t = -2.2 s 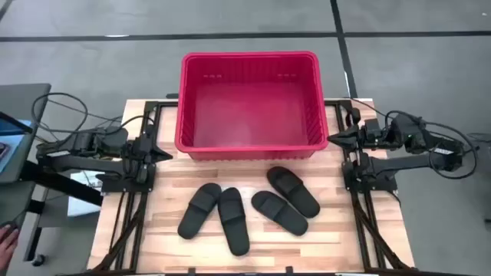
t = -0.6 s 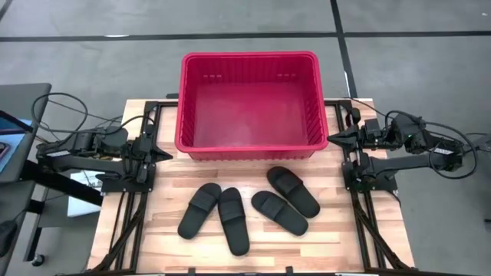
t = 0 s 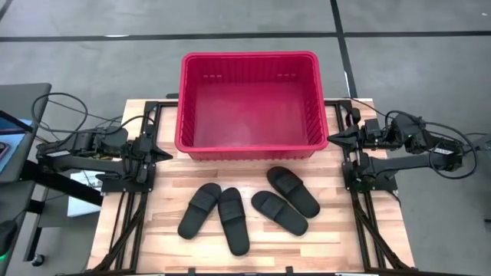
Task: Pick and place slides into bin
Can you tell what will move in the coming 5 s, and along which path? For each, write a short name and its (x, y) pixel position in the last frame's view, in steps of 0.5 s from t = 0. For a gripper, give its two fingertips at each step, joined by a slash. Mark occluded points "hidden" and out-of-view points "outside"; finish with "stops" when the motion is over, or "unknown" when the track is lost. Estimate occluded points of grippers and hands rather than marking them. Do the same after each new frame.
robot's left gripper: (173, 158)/(173, 158) (173, 157)/(173, 157) (177, 136)/(177, 136) (175, 138)/(175, 138) (188, 162)/(188, 162) (159, 167)/(159, 167) (172, 189)/(172, 189) (205, 178)/(205, 178) (210, 206)/(210, 206) (181, 217)/(181, 217) (171, 227)/(171, 227)

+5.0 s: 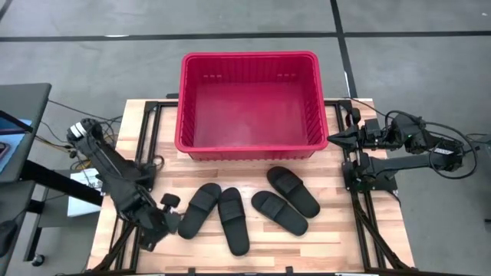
black slide sandal: (199, 211) (199, 211) (199, 211) (199, 211) (199, 210) (199, 210) (197, 210) (195, 211) (193, 211) (205, 191) (220, 166)
robot's left gripper: (171, 227)/(171, 227) (175, 224)/(175, 225) (180, 227)/(175, 233) (186, 226)/(181, 234) (188, 227)/(184, 235) (192, 224)/(189, 232) (191, 228)/(190, 229) (188, 230)/(188, 231) (180, 230)/(179, 231) (187, 247)/(187, 248) (212, 195)/(212, 196)

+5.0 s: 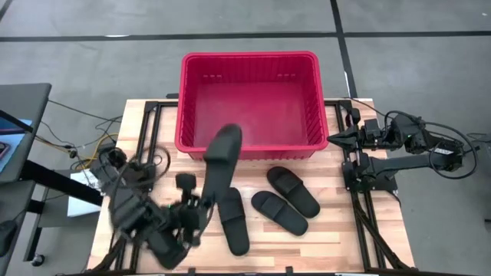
black slide sandal: (220, 166) (221, 97) (213, 82) (213, 83) (213, 92) (212, 100) (212, 104) (212, 105) (212, 105) (213, 109) (213, 112)
robot's left gripper: (212, 195)/(212, 196) (216, 125)/(216, 126) (210, 92)/(210, 92) (210, 105)/(210, 105) (212, 114)/(212, 114) (209, 122)/(209, 122) (210, 123)/(210, 124) (209, 121)/(209, 125) (208, 117)/(208, 125) stops

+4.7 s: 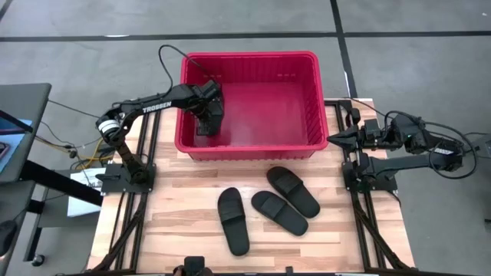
robot's left gripper: (208, 116)/(208, 126) (208, 116)/(208, 125) (210, 118)/(210, 127) (228, 109)/(228, 119) (209, 101)/(209, 114) (202, 120)/(201, 133) (202, 144)/(201, 155) (196, 161)/(192, 172) (189, 161)/(186, 172) (186, 178)/(181, 188) (192, 184)/(186, 193)

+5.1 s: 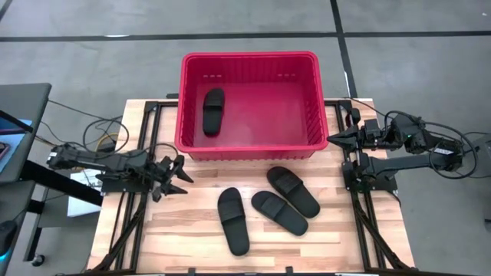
robot's right gripper: (327, 139)/(327, 139) (327, 139)/(327, 139) (327, 139)/(327, 139) (327, 139)/(327, 139) (331, 126)/(331, 126) (290, 147)/(290, 147) (288, 177)/(288, 177) (292, 195)/(292, 195) (293, 205)/(292, 200) (299, 220)/(296, 212) (309, 233)/(305, 225)

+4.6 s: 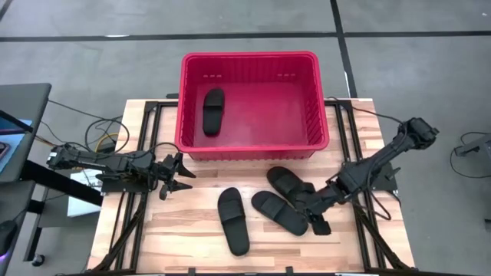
black slide sandal: (279, 213) (279, 213) (279, 213) (279, 213) (279, 213) (279, 213) (280, 213) (280, 211) (280, 206) (280, 201) (282, 189)
robot's right gripper: (301, 223)/(298, 215) (310, 235)/(306, 227) (308, 237)/(305, 229) (306, 235)/(303, 227) (305, 231)/(301, 224) (302, 227)/(300, 223) (301, 226)/(300, 225) (301, 226)/(301, 226) (304, 221)/(304, 221) (304, 213)/(304, 213) (304, 205)/(304, 205)

